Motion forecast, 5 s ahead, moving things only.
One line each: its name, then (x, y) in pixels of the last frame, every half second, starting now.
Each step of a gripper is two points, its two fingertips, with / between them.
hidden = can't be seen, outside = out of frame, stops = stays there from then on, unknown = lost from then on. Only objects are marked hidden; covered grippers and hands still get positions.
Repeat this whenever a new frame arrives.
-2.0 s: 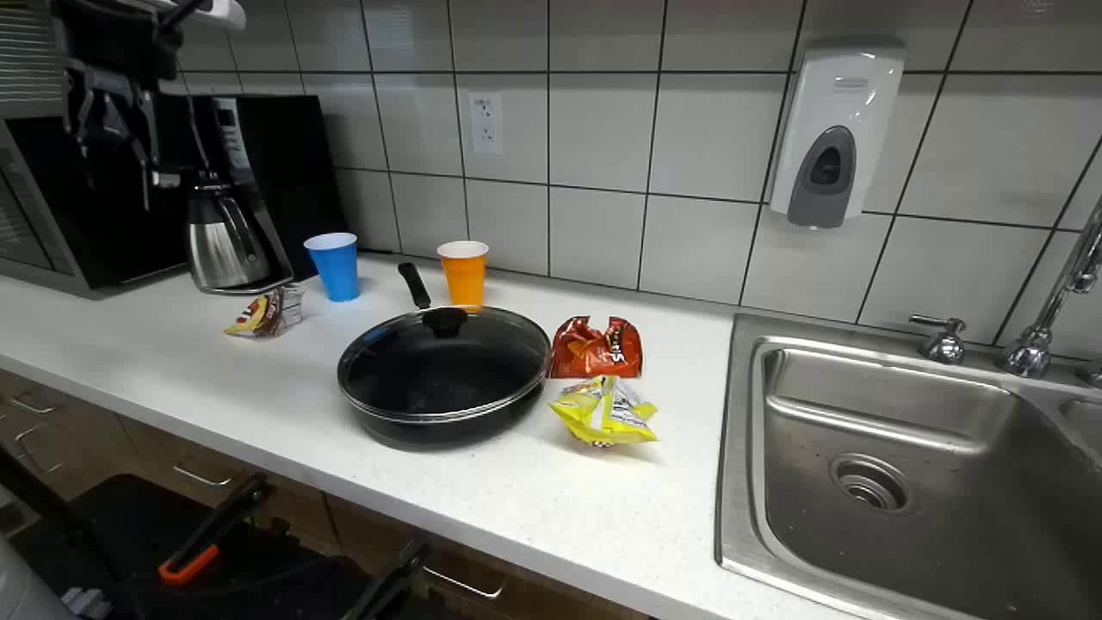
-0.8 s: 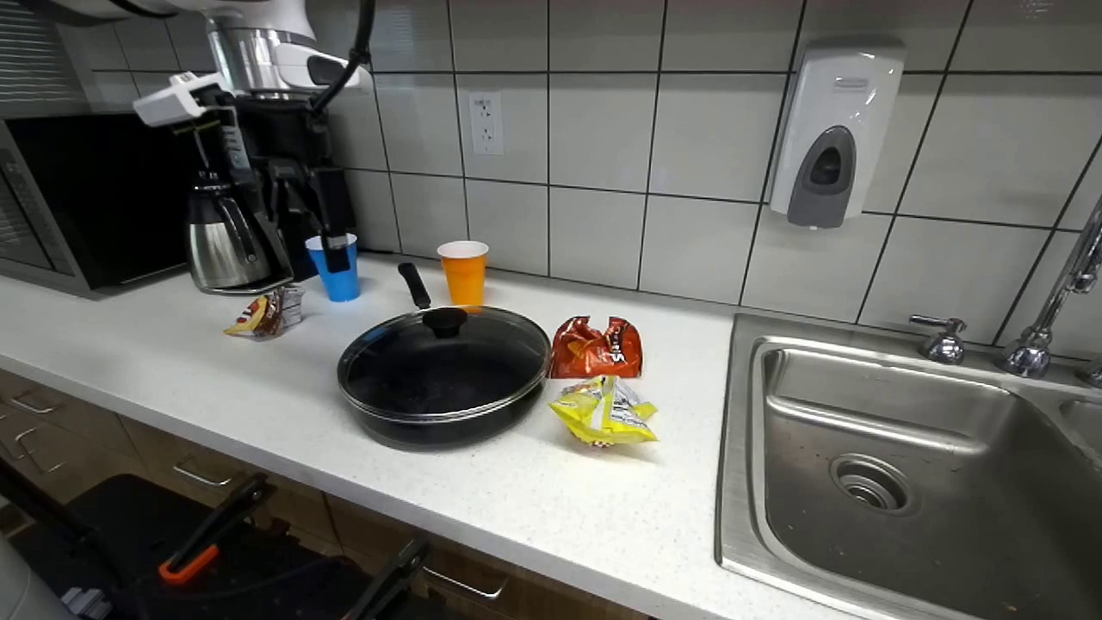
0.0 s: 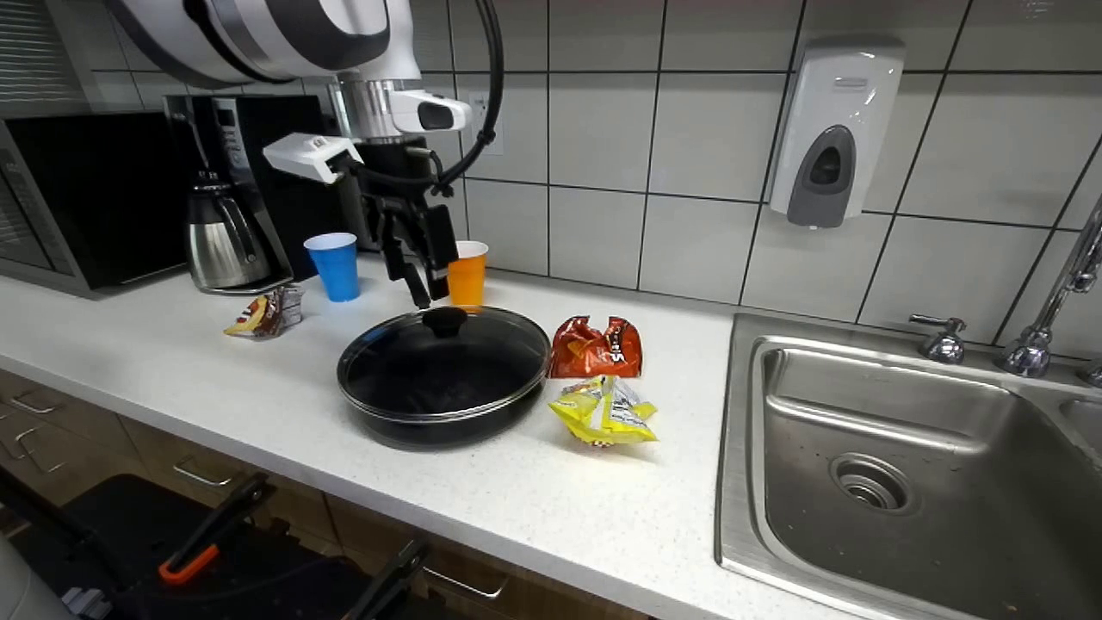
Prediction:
glass lid with black knob: (443, 362) (443, 362) (443, 362) (443, 362) (443, 362) (443, 362) (443, 361) (435, 352) (396, 323) (336, 310) (263, 311)
gripper: (438, 296)/(399, 279) (452, 320)/(413, 300) (457, 333)/(419, 312) (461, 335)/(424, 314) (470, 340)/(433, 319) (466, 337)/(428, 317) (461, 338)/(434, 324) (458, 334)/(432, 323) (422, 295)/(393, 287) (358, 281)/(325, 275) (292, 280)/(253, 277)

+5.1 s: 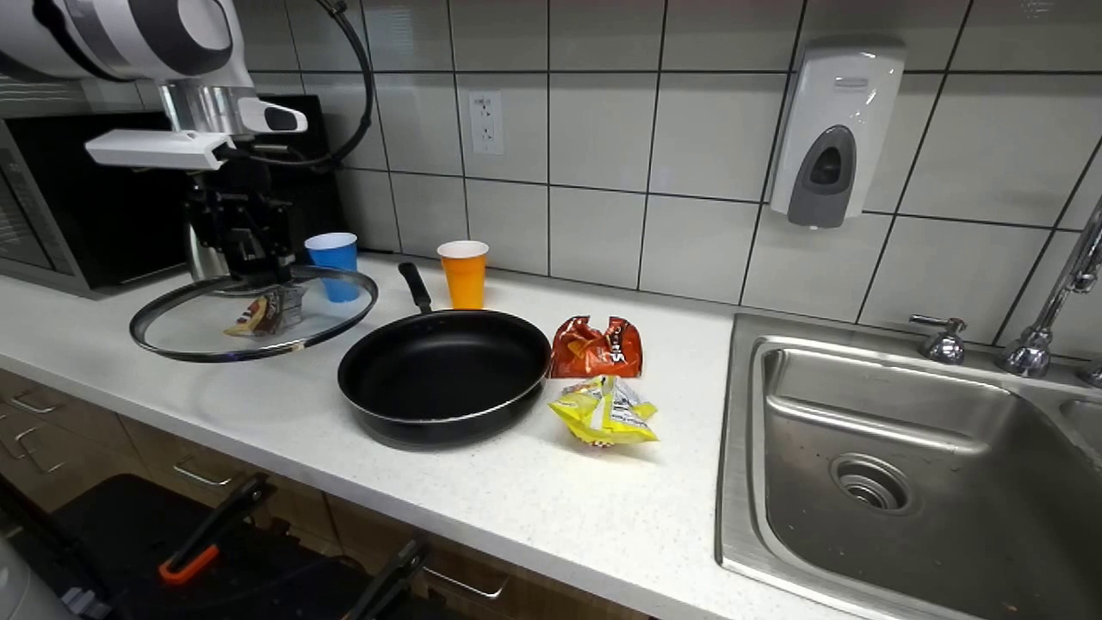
glass lid with black knob: (253, 312) (210, 338) (212, 349) (226, 358) (239, 365) (252, 364) (268, 367) stops
gripper: (284, 282)/(244, 280) (242, 304)/(197, 304) (232, 334)/(184, 334) (245, 343)/(200, 342) (268, 340)/(226, 338) (278, 342)/(236, 340) (294, 344)/(253, 343) (306, 321)/(246, 319) (300, 292)/(239, 291) stops

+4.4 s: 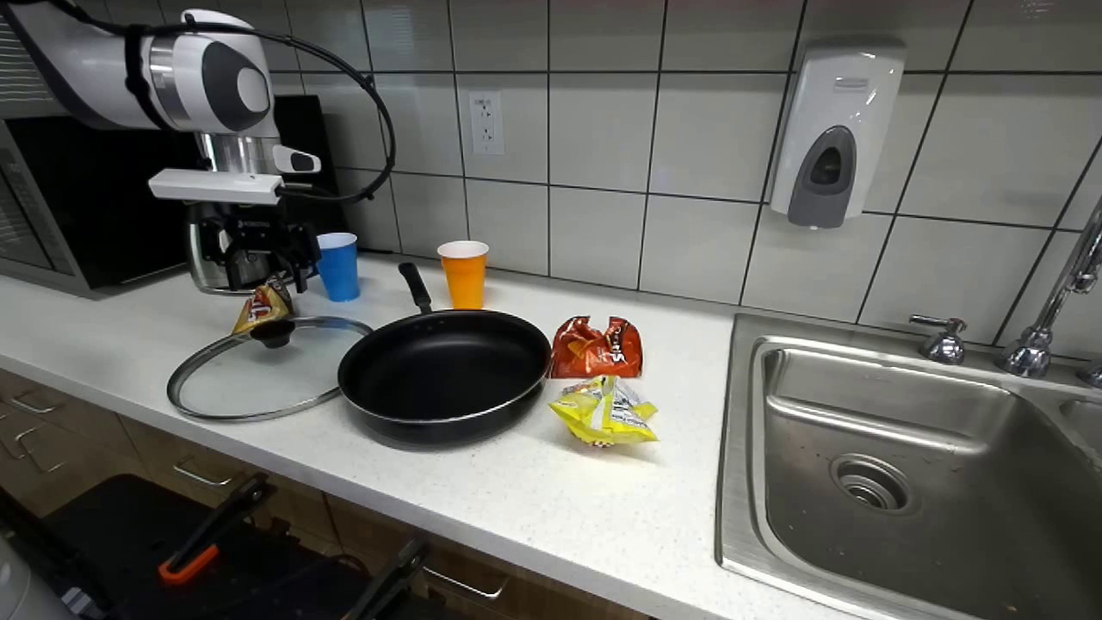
brown and yellow snack bag: (267, 308) (267, 308) (267, 308) (267, 308) (267, 308) (267, 308) (267, 308) (267, 305) (269, 300) (279, 281) (293, 275)
gripper: (300, 292)/(239, 290) (300, 294)/(240, 292) (303, 284)/(244, 284) (292, 283)/(233, 284) (296, 282)/(239, 285) (293, 283)/(238, 287) (286, 289)/(253, 292) (273, 290)/(270, 290) (273, 286)/(272, 286) (282, 268)/(280, 268) (303, 263)/(302, 263)

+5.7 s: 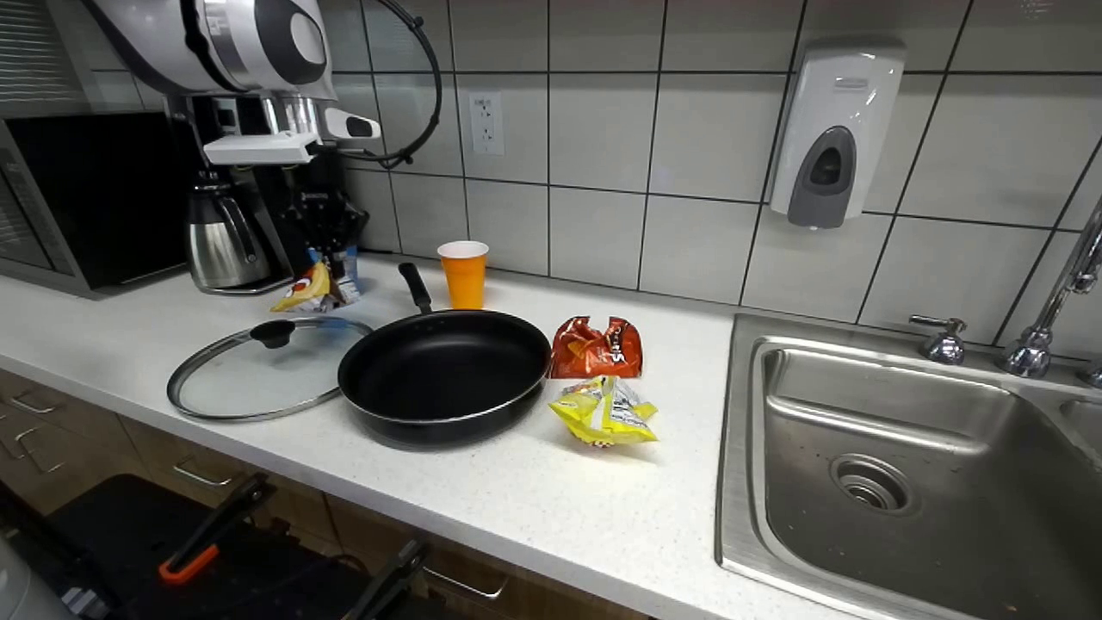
brown and yellow snack bag: (319, 286) (362, 300) (402, 312) (424, 322) (427, 335) (421, 349) (415, 362) stops
gripper: (336, 277)/(335, 277) (372, 283)/(371, 283) (428, 300)/(426, 300) (444, 306)/(442, 306) (445, 316)/(444, 316) (426, 321)/(419, 320) (445, 320)/(406, 315) (490, 301)/(438, 295) (525, 293)/(478, 286) (538, 294)/(495, 289) (537, 294)/(494, 289)

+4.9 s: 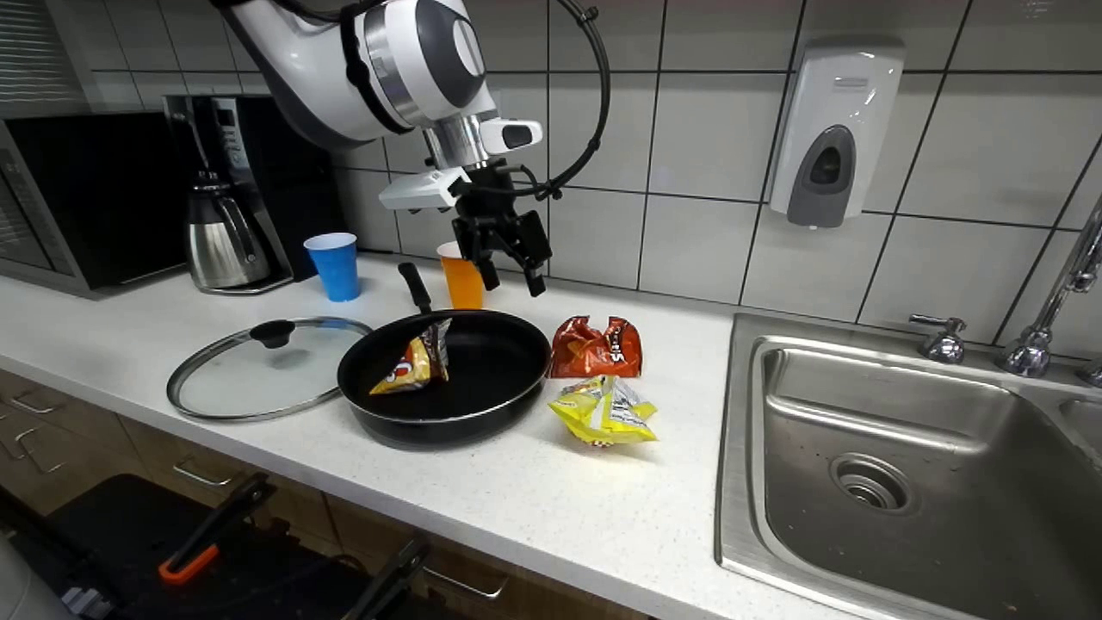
red Doritos bag: (596, 350) (596, 350) (596, 350) (596, 350) (596, 350) (596, 350) (598, 351) (603, 352) (611, 349) (614, 316) (583, 306)
gripper: (537, 294)/(494, 289) (537, 299)/(500, 290) (554, 313)/(523, 300) (581, 332)/(552, 316) (588, 338)/(565, 318) (590, 337)/(569, 317) (590, 340)/(573, 323) (590, 342)/(584, 337) (594, 343)/(593, 342) (602, 304)/(602, 304) (567, 272)/(567, 272)

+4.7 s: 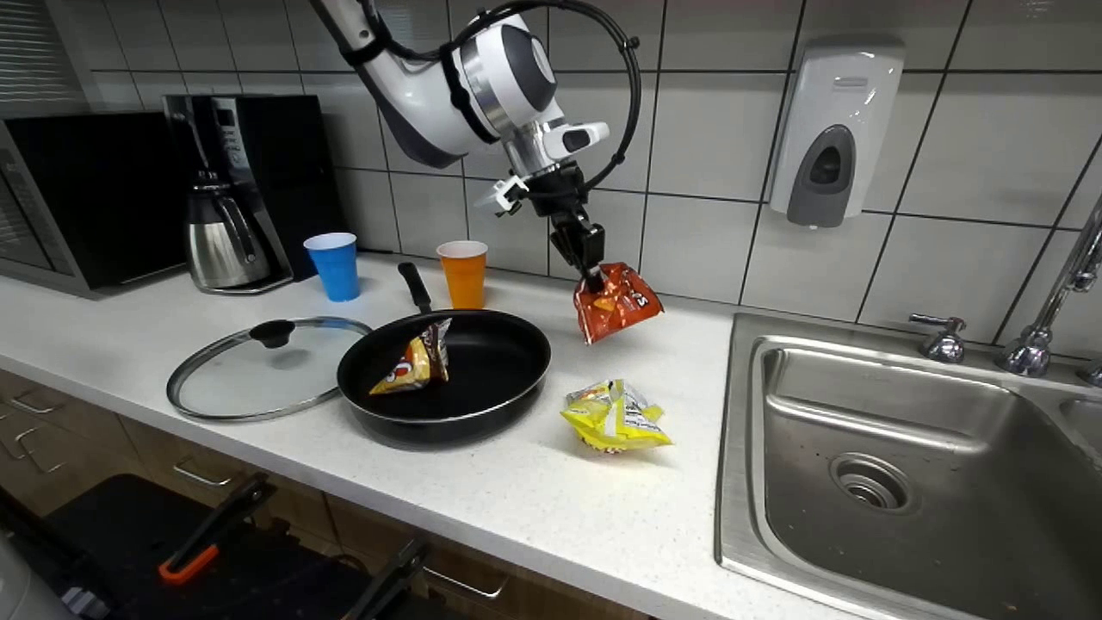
red Doritos bag: (615, 301) (567, 309) (519, 316) (479, 328) (475, 358) stops
gripper: (597, 291)/(596, 291) (546, 266)/(545, 266) (478, 275)/(478, 275) (461, 316)/(461, 316) (467, 330)/(457, 331) (492, 311)/(462, 314) (525, 307)/(488, 306) (546, 326)/(511, 318) (542, 346)/(514, 330) (546, 387)/(538, 357) (563, 402)/(562, 367)

